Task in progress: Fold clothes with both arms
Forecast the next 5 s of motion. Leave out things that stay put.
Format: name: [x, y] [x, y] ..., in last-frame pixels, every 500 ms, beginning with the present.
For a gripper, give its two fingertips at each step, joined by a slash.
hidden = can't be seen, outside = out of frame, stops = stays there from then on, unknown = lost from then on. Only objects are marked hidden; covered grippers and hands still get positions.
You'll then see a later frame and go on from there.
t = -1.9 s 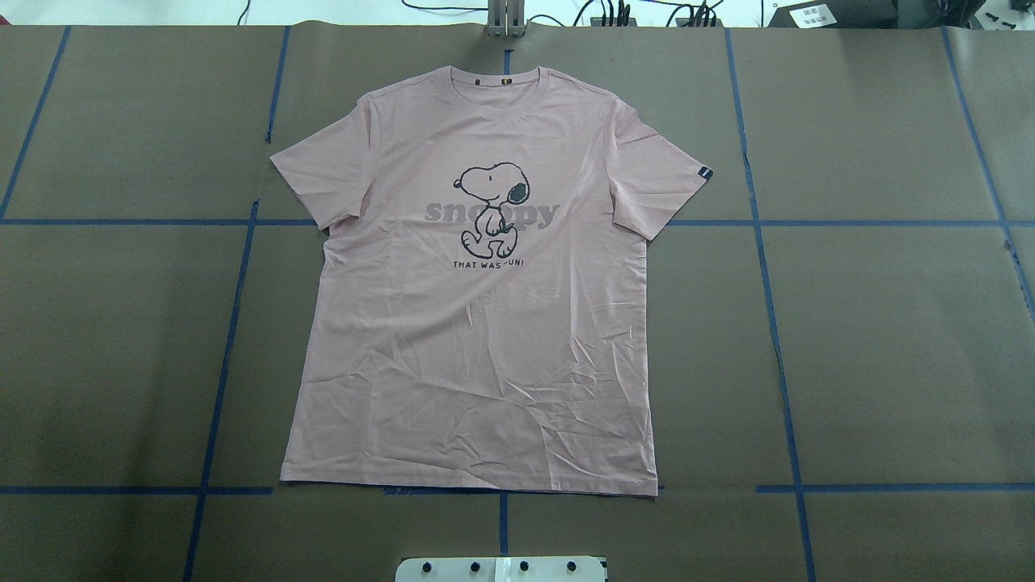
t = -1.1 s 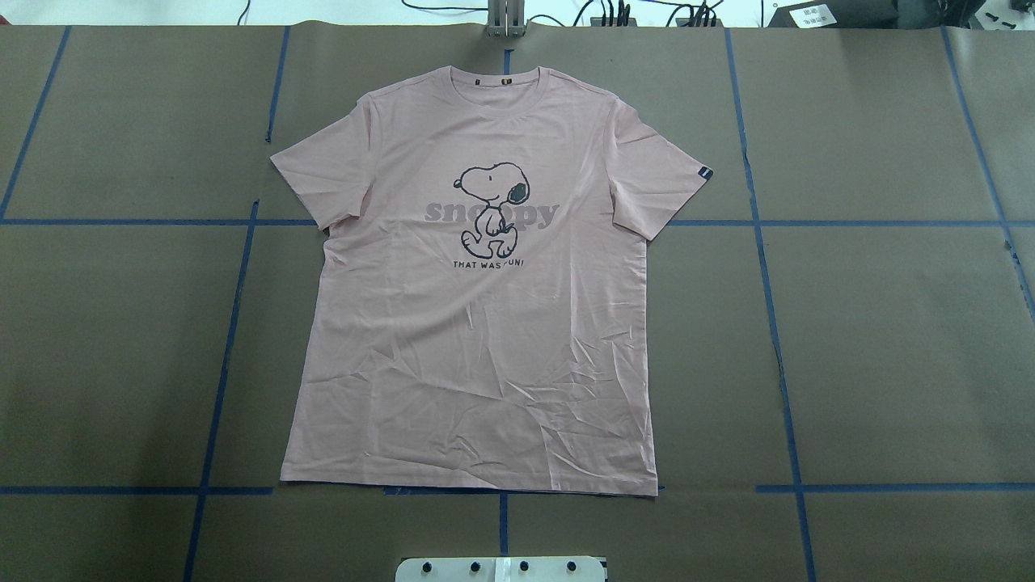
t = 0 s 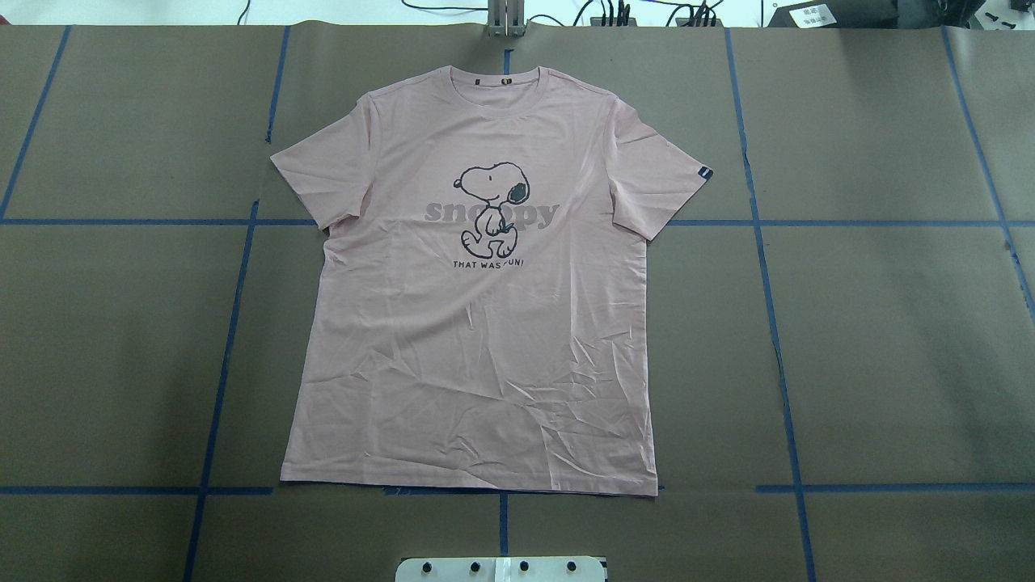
robot's right gripper: outside outside [849, 106]/[909, 98] [724, 134]/[778, 130] [697, 154]/[737, 153] [683, 173]/[717, 173] [687, 175]/[716, 175] [690, 174]/[718, 174] [693, 174]/[715, 175] [696, 169]/[697, 169] [646, 146]/[648, 146]

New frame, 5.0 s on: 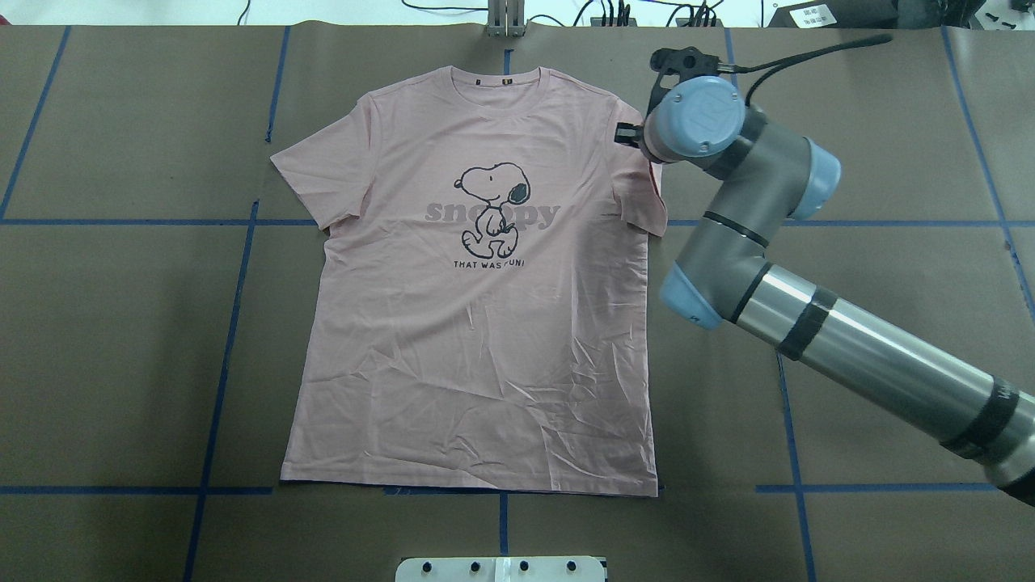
robot's left gripper: outside outside outside outside/[45, 112] [161, 114]/[201, 118] [251, 144]/[283, 144] [258, 153]/[287, 153] [272, 165]/[299, 166] [281, 167]/[295, 167] [296, 162]/[296, 162] [340, 143]/[340, 143]
robot's right gripper: [646, 146]/[648, 146] [574, 152]/[577, 153] [552, 137]/[593, 142] [660, 104]/[722, 102] [774, 125]/[836, 116] [780, 127]/[842, 118] stops

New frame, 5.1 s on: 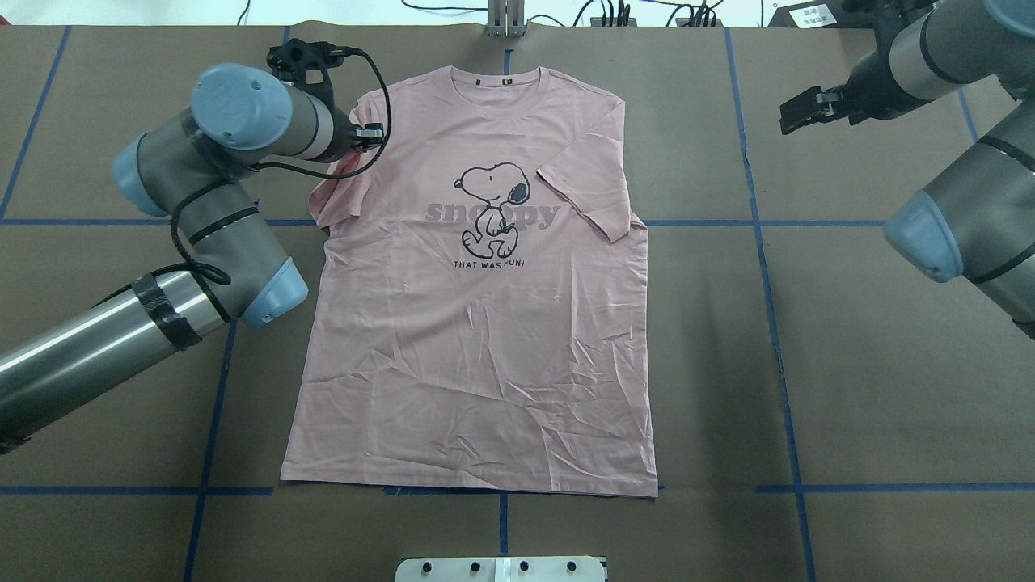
robot's left gripper: [362, 145]/[362, 145] [407, 140]/[409, 139] [403, 140]/[441, 140] [346, 177]/[405, 177] [294, 275]/[354, 279] [288, 401]/[347, 398] [283, 465]/[332, 460] [289, 474]/[326, 470] [288, 475]/[324, 471] stops
robot's right gripper: [783, 127]/[846, 118] [783, 128]/[845, 119] [763, 131]/[825, 125] [672, 206]/[736, 210] [622, 359]/[686, 367] [614, 443]/[674, 452] [613, 449]/[673, 457] stops

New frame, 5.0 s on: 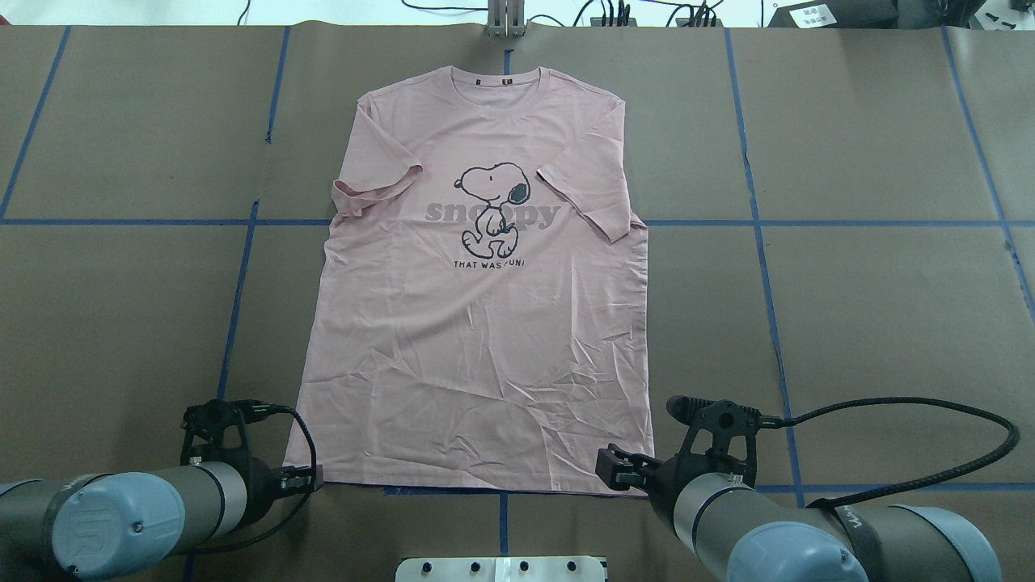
pink Snoopy T-shirt: [482, 293] [482, 293] [482, 293] [482, 293] [482, 293] [482, 293] [482, 293] [482, 293] [484, 293] [490, 336] [486, 374]
robot's left gripper: [281, 475]/[318, 471] [282, 476]/[316, 472] [302, 474]/[303, 474] [304, 474]/[305, 474] [306, 474]/[307, 474] [306, 474]/[307, 474] [306, 474]/[308, 474] [307, 474]/[308, 474] [310, 474]/[311, 474] [290, 502]/[291, 502] [233, 497]/[235, 497]
robot's right gripper: [611, 451]/[672, 460] [611, 450]/[672, 459] [612, 448]/[672, 457] [613, 463]/[666, 472] [623, 476]/[660, 484] [629, 476]/[666, 483] [634, 475]/[667, 482] [647, 480]/[651, 481] [651, 475]/[652, 475] [711, 479]/[713, 479] [746, 475]/[748, 476]

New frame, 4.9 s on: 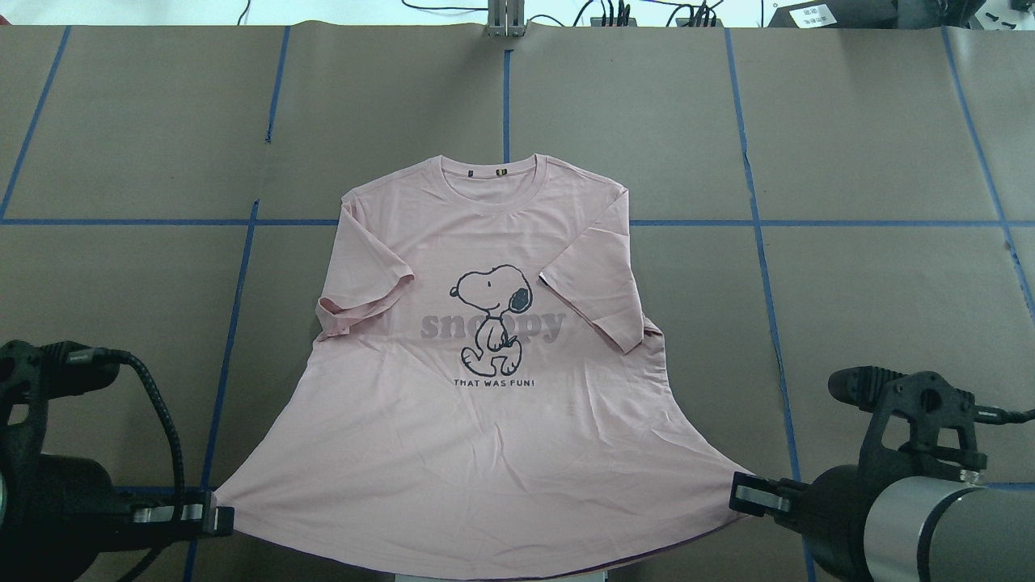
pink Snoopy T-shirt: [485, 396] [487, 318] [486, 297] [485, 285] [484, 273] [484, 273] [484, 273] [483, 273] [483, 272] [482, 272] [438, 253]
robot's left gripper: [231, 515]/[233, 515] [265, 370]/[266, 370] [260, 207]/[261, 207] [284, 157]/[286, 157] [292, 157]/[317, 158] [272, 165]/[330, 171] [295, 285]/[343, 285] [313, 354]/[347, 353] [318, 367]/[342, 366] [322, 361]/[323, 361] [257, 256]/[257, 256]
robot's right gripper: [748, 487]/[750, 488] [717, 389]/[719, 390] [680, 249]/[681, 249] [648, 173]/[649, 173] [627, 161]/[647, 165] [614, 153]/[674, 155] [625, 157]/[687, 158] stops

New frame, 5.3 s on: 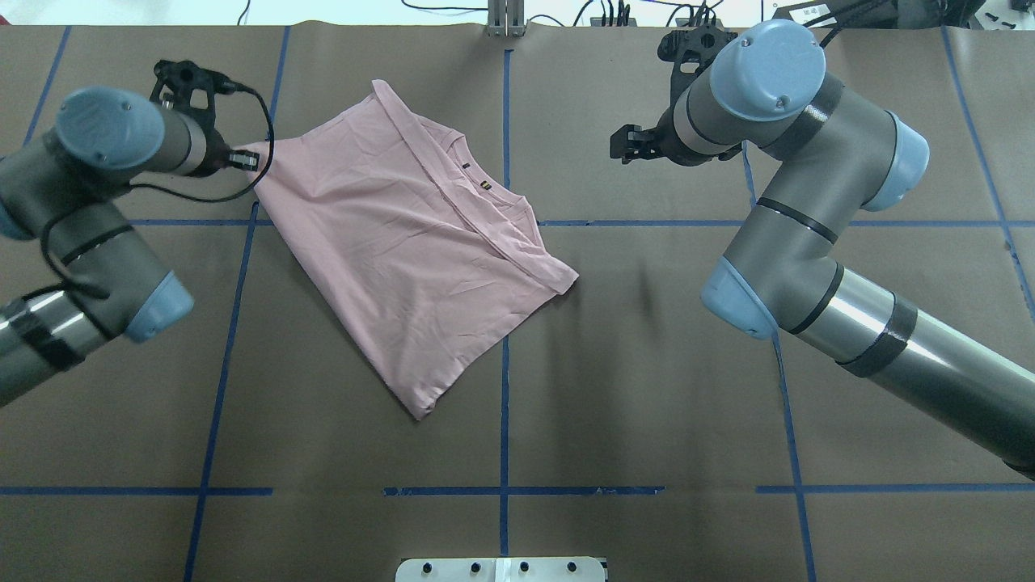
pink Snoopy T-shirt: [409, 241] [365, 197] stops
robot's left gripper: [239, 163]/[240, 163] [245, 72]/[246, 72] [204, 51]/[241, 64] [173, 40]/[225, 63] [164, 45]/[217, 68] stops
robot's right gripper: [626, 158]/[688, 159] [623, 156]/[685, 157] [569, 154]/[631, 163] [454, 162]/[512, 173] [456, 203]/[494, 207] [463, 218]/[493, 221] [457, 222]/[485, 225] [463, 228]/[487, 230] [466, 230]/[486, 232] [475, 232]/[475, 232] [475, 237]/[475, 237]

